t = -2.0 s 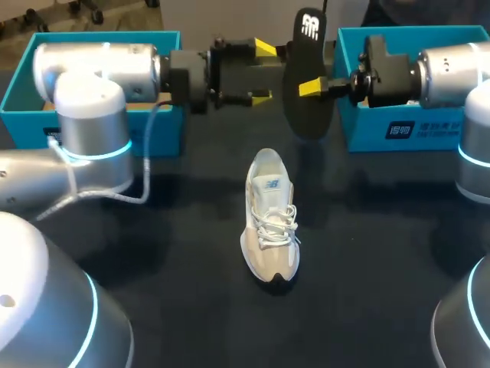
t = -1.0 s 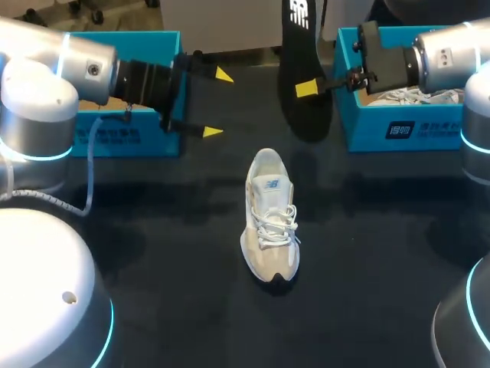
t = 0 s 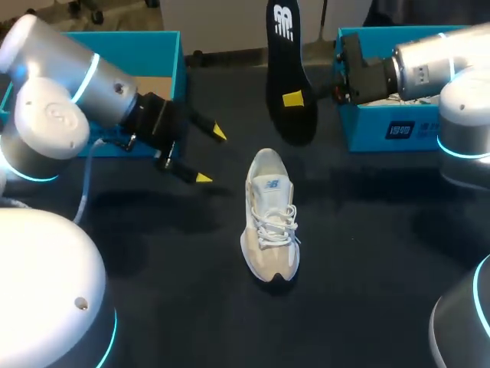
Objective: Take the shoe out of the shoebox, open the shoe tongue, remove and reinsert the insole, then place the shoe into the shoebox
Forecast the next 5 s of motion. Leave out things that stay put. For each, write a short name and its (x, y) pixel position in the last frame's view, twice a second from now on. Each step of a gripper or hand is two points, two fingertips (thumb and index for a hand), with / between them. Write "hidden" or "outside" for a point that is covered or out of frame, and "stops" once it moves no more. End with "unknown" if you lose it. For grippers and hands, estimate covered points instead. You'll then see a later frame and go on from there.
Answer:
black insole with white logo: (289, 71) (281, 84) (272, 98) (267, 104) (266, 110) (265, 115) (266, 117) (267, 127) (266, 141) (266, 153) (268, 152)
robot's left gripper: (222, 142)/(210, 179) (236, 154)/(225, 190) (237, 164)/(231, 198) (237, 167)/(231, 201) (233, 164)/(229, 198) stops
robot's right gripper: (284, 102)/(284, 101) (279, 105)/(279, 105) (266, 128)/(266, 128) (261, 129)/(261, 129) (256, 142)/(256, 142) (258, 146)/(258, 146) (260, 148)/(260, 147) (260, 156)/(260, 155) (260, 170)/(260, 169) (261, 183)/(261, 182) (260, 176)/(261, 173)

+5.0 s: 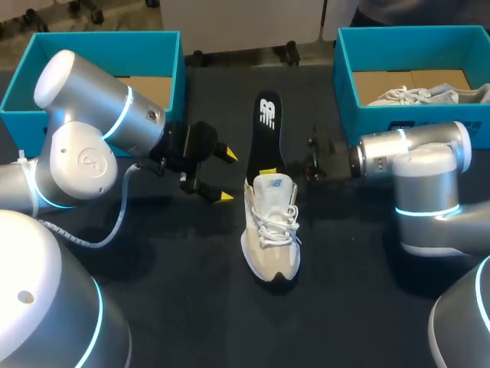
black insole with white logo: (268, 152) (268, 152) (269, 161) (268, 174) (269, 173) (268, 173) (267, 183) (268, 189) (268, 189) (269, 195) (270, 203)
hand on the left: outside outside outside outside outside outside outside outside outside (15, 49)/(5, 60) (52, 42)/(42, 51)
robot's right gripper: (260, 176)/(261, 173) (264, 165)/(266, 161) (267, 170)/(267, 170) (266, 189)/(267, 189) (264, 182)/(266, 179) (263, 170)/(264, 168) (265, 181)/(265, 181) (262, 187)/(263, 186) (261, 175)/(262, 173) (262, 178)/(262, 177) (261, 191)/(261, 191)

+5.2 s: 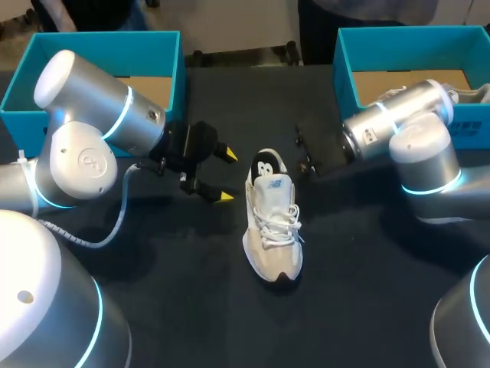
black insole with white logo: (270, 205) (270, 205) (271, 211) (272, 215) (276, 213) stops
hand on the left: (76, 37)/(67, 44) (70, 31)/(61, 37) (62, 32)/(46, 35) (57, 35)/(32, 34) (58, 52)/(26, 43) (30, 84)/(10, 79) (30, 84)/(10, 80) (29, 84)/(9, 81) (29, 85)/(9, 82) (28, 83)/(8, 82) outside
hand on the right: outside outside outside (281, 32)/(283, 42) (282, 31)/(283, 41) (251, 31)/(254, 43) (247, 61)/(257, 71) (243, 91)/(260, 100) stops
robot's left gripper: (233, 164)/(230, 198) (233, 164)/(230, 198) (233, 164)/(230, 198) (233, 164)/(230, 198) (233, 164)/(230, 198) (233, 164)/(230, 198) (233, 164)/(230, 198) (233, 164)/(230, 198) (233, 164)/(230, 198) (229, 155)/(226, 189) (199, 136)/(196, 171)
robot's right gripper: (260, 190)/(261, 189) (259, 179)/(261, 178) (261, 174)/(262, 174) (260, 185)/(261, 185) (252, 168)/(258, 165) (252, 159)/(259, 154) (258, 147)/(262, 141) (280, 148)/(281, 148) (290, 150)/(290, 150) stops

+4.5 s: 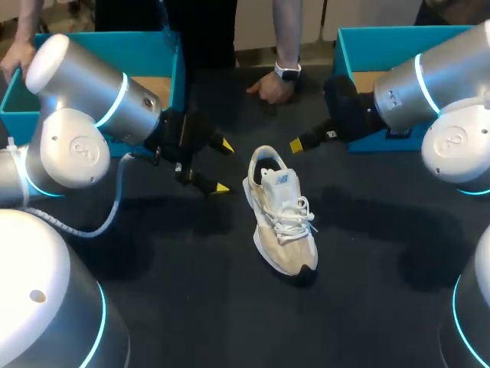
robot's left gripper: (229, 155)/(226, 189) (199, 136)/(196, 171) (171, 118)/(168, 152) (158, 111)/(156, 144) stops
robot's right gripper: (293, 149)/(293, 149) (292, 150)/(292, 150) (277, 155)/(277, 155) (272, 163)/(272, 163) (271, 165)/(271, 165) (272, 175)/(272, 175) (277, 189)/(277, 189) (273, 185)/(273, 185) (270, 181)/(270, 181) (268, 182)/(268, 182) (279, 187)/(279, 187)

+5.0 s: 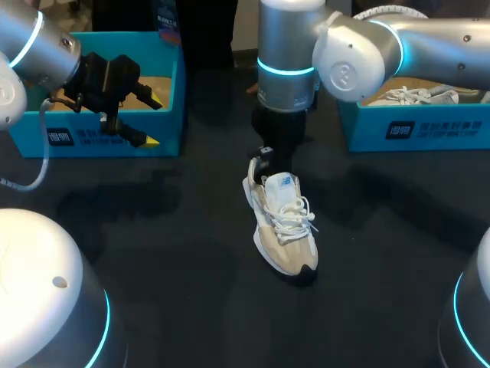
hand on the right: (247, 92)/(263, 100) (247, 92)/(263, 100) (247, 91)/(263, 100) outside outside outside outside outside outside outside (139, 18)/(144, 28)
robot's right gripper: (279, 187)/(279, 187) (275, 192)/(280, 190) (260, 194)/(292, 184) (257, 198)/(292, 187) (259, 190)/(295, 178) (258, 179)/(295, 165) (260, 188)/(301, 175) (279, 202)/(301, 195) (278, 199)/(294, 194) (283, 193)/(289, 191) (281, 187)/(287, 184)

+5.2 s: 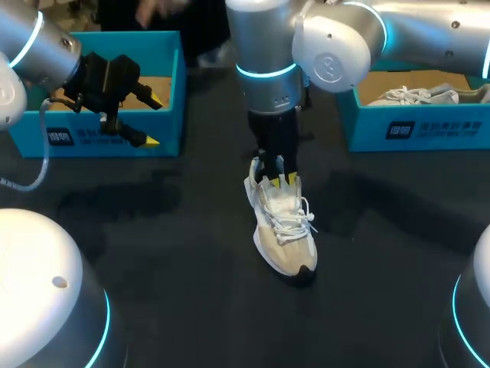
hand on the right: (139, 18)/(144, 28) (172, 48)/(184, 64) (173, 48)/(185, 64) outside outside outside outside outside outside outside outside
robot's right gripper: (279, 187)/(287, 184) (278, 181)/(289, 177) (275, 186)/(285, 182) (269, 173)/(285, 164) (252, 165)/(279, 134) (254, 170)/(272, 135) (274, 166)/(273, 133) (268, 162)/(263, 131) (270, 170)/(264, 139) (272, 168)/(267, 149) (276, 164)/(275, 160)

